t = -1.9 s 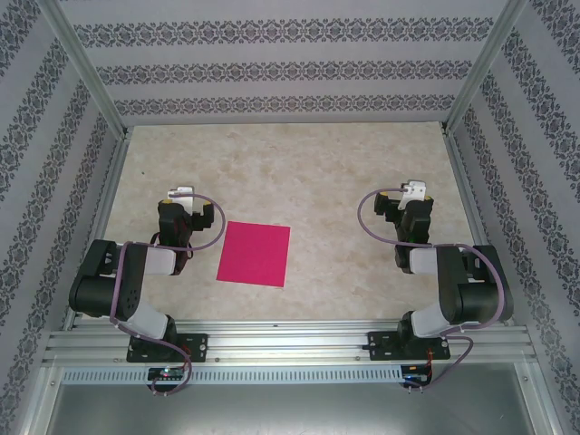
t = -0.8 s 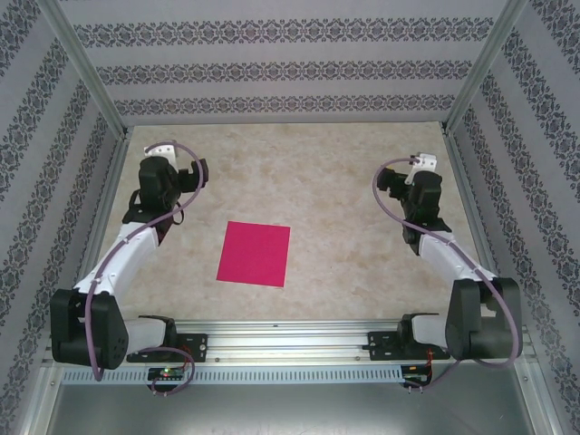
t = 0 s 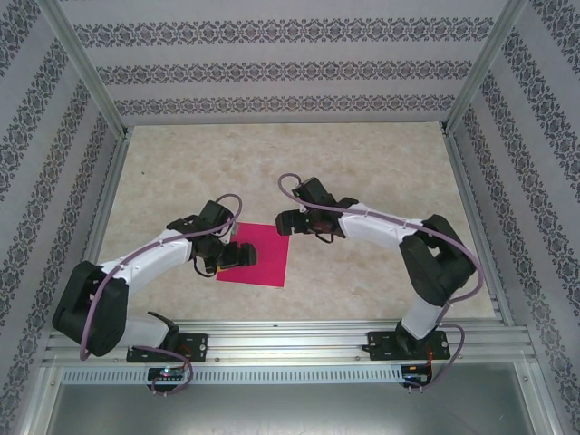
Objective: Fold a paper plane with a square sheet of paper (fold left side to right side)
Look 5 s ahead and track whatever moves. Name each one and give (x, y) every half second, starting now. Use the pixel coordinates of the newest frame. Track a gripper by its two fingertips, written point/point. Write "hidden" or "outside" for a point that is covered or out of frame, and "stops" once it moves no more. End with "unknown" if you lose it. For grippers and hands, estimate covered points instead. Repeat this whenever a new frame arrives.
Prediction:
red paper sheet: (255, 254) (255, 254) (254, 253) (258, 248) (279, 223) (308, 192) (317, 189) (314, 196) (306, 211) (295, 229) (290, 236)
robot's left gripper: (228, 268)/(253, 263) (230, 276)/(254, 270) (230, 276)/(254, 270) (230, 275)/(255, 268) (226, 238)/(254, 234) (250, 194)/(273, 201) (279, 181)/(291, 194) (289, 195)/(289, 195) (284, 220)/(284, 220) (273, 237)/(274, 237) (267, 237)/(270, 237)
robot's right gripper: (281, 226)/(307, 223) (269, 231)/(294, 227) (261, 240)/(283, 235) (259, 246)/(269, 244) (275, 224)/(279, 224) (315, 189)/(318, 188) (324, 192)/(325, 189) (328, 189)/(331, 184) (336, 185)/(357, 184) (327, 201)/(343, 208) (309, 223)/(318, 229)

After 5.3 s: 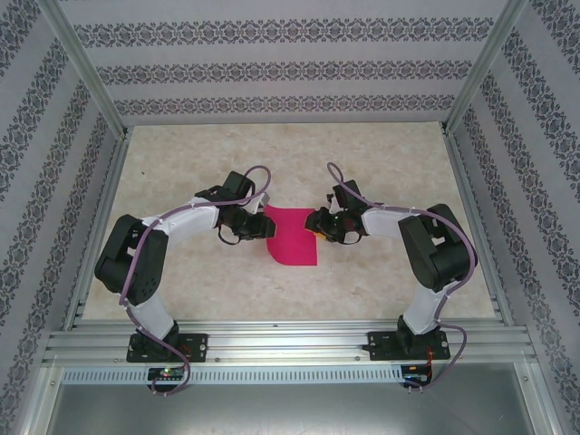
robot's left gripper: (268, 237)/(274, 236) (283, 237)/(294, 236) (288, 241)/(300, 240) (289, 240)/(301, 239) (283, 234)/(298, 233) (274, 235)/(291, 233) (282, 232)/(296, 230) (284, 234)/(297, 232) stops
robot's right gripper: (305, 228)/(314, 233) (305, 228)/(313, 233) (304, 211)/(313, 219) (297, 217)/(300, 220) (302, 217)/(303, 217) (310, 218)/(311, 218) (313, 221)/(313, 221) (323, 216)/(330, 220) (329, 218)/(336, 222) stops

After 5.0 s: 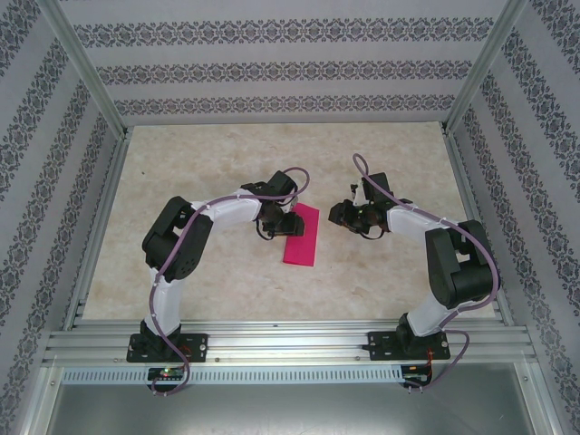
robot's left gripper: (286, 235)/(299, 235) (286, 235)/(299, 235) (286, 235)/(299, 235) (286, 235)/(299, 235) (284, 234)/(300, 234) (293, 220)/(302, 220) (295, 234)/(303, 233) (287, 241)/(293, 241) (287, 241)/(293, 241) (287, 241)/(293, 241) (284, 246)/(290, 247)
robot's right gripper: (329, 218)/(337, 222) (329, 218)/(337, 223) (321, 222)/(325, 224) (309, 228)/(312, 230) (309, 232)/(312, 233) (309, 232)/(312, 233) (309, 232)/(312, 233) (309, 232)/(312, 233) (307, 216)/(310, 218) (293, 218)/(296, 220) (294, 220)/(297, 221)

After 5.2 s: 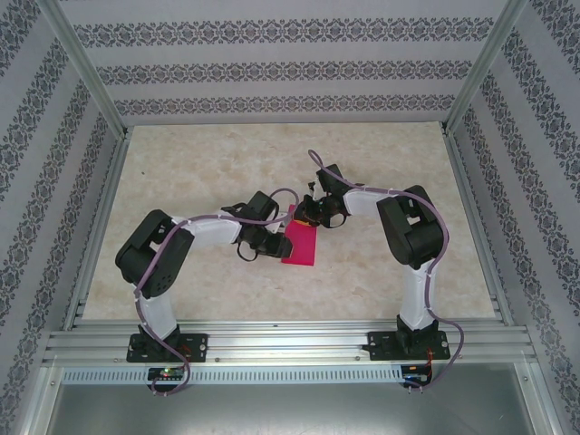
red paper sheet: (301, 235) (301, 235) (301, 235) (301, 235) (301, 234) (301, 234) (301, 234) (301, 234) (302, 233) (307, 231) (312, 229)
robot's left gripper: (283, 254)/(289, 255) (282, 269)/(290, 270) (296, 246)/(304, 247) (291, 255)/(300, 256) (291, 255)/(300, 256) (291, 255)/(300, 256) (292, 251)/(301, 252) (296, 236)/(306, 236) (296, 235)/(306, 235) (302, 225)/(313, 225) (298, 212)/(310, 211)
robot's right gripper: (294, 220)/(297, 221) (294, 220)/(297, 221) (294, 220)/(297, 222) (293, 219)/(297, 220) (313, 206)/(316, 208) (306, 248)/(308, 249) (310, 255)/(312, 256) stops

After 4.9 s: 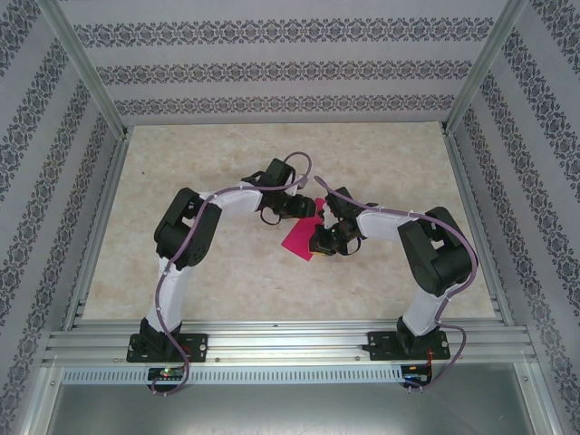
robot's left gripper: (301, 215)/(313, 214) (282, 211)/(293, 209) (292, 235)/(302, 234) (292, 237)/(301, 236) stops
robot's right gripper: (310, 253)/(312, 253) (311, 252)/(313, 252) (312, 252)/(313, 252) (318, 239)/(320, 240) (304, 204)/(305, 205) (297, 213)/(298, 214) (298, 211)/(299, 211) (299, 210)/(301, 211) (308, 206)/(310, 206) (325, 196)/(327, 197) (335, 183)/(346, 187)

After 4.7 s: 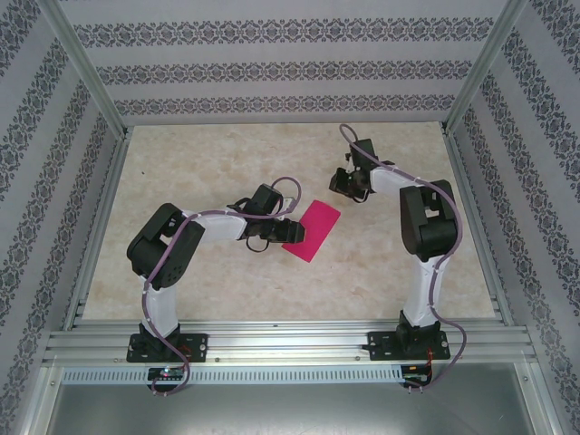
robot's left gripper: (292, 238)/(303, 238) (284, 239)/(299, 237) (284, 243)/(297, 241) (291, 250)/(304, 249) (292, 255)/(306, 253) (281, 249)/(297, 248) (291, 252)/(302, 250) (288, 255)/(298, 254) stops
robot's right gripper: (331, 188)/(336, 190) (332, 204)/(343, 210) (324, 221)/(334, 228) (315, 216)/(325, 222) (307, 208)/(317, 213) (323, 210)/(335, 216) (322, 222)/(334, 229) (316, 226)/(327, 232) (308, 207)/(320, 213) (306, 205)/(319, 211) (306, 211)/(317, 216)

